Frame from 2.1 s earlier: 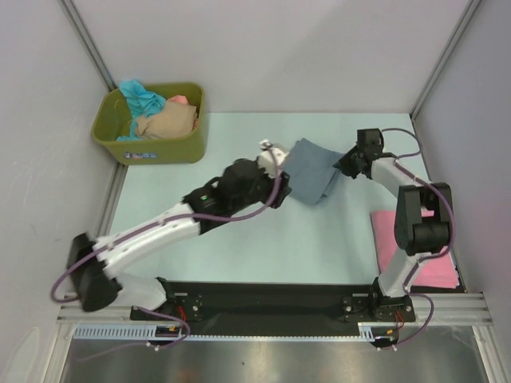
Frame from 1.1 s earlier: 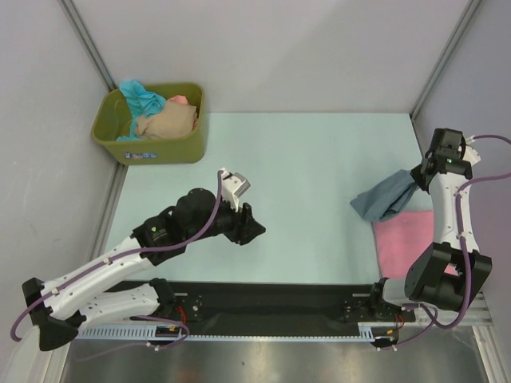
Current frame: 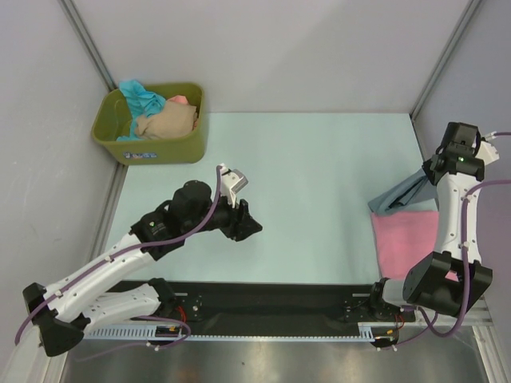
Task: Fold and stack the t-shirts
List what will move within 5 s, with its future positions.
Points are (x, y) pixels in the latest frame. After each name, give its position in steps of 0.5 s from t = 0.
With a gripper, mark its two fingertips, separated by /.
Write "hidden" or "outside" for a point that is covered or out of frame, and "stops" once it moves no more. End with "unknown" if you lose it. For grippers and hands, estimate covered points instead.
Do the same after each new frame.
grey-blue folded t-shirt: (405, 195) (410, 198) (407, 199) (410, 194) (412, 189) (411, 192) (410, 204) (408, 222) (408, 234) (413, 243) (415, 247)
robot's right gripper: (432, 175)/(433, 176) (440, 181)/(440, 182) (434, 179)/(435, 180) (438, 167)/(438, 168) (438, 169)/(438, 170) (439, 167)/(439, 168) (437, 185)/(437, 186) (431, 215)/(431, 216) (433, 243)/(433, 244) (439, 264)/(441, 276) (450, 260)/(452, 284)

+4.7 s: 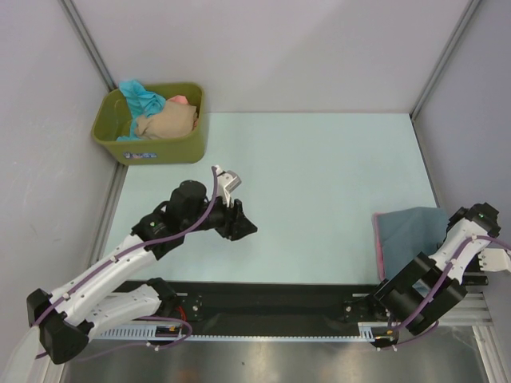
grey-blue folded t-shirt: (415, 247) (415, 248) (417, 249) (419, 253) stops
robot's left gripper: (248, 221)/(257, 228) (272, 219)/(279, 222) (338, 195)/(343, 197) (371, 199)/(378, 201) (371, 218)/(379, 220) (378, 215)/(385, 217) (359, 231)/(365, 233) (332, 200)/(338, 202) (319, 203)/(325, 205) (293, 201)/(300, 204) (250, 203)/(261, 208)
robot's right gripper: (443, 267)/(445, 288) (450, 262)/(452, 270) (435, 289)/(435, 289) (451, 290)/(451, 290) (461, 293)/(461, 293) (457, 288)/(457, 288) (443, 249)/(443, 249) (409, 250)/(409, 250) (435, 242)/(435, 242) (442, 250)/(442, 250) (438, 224)/(439, 224)

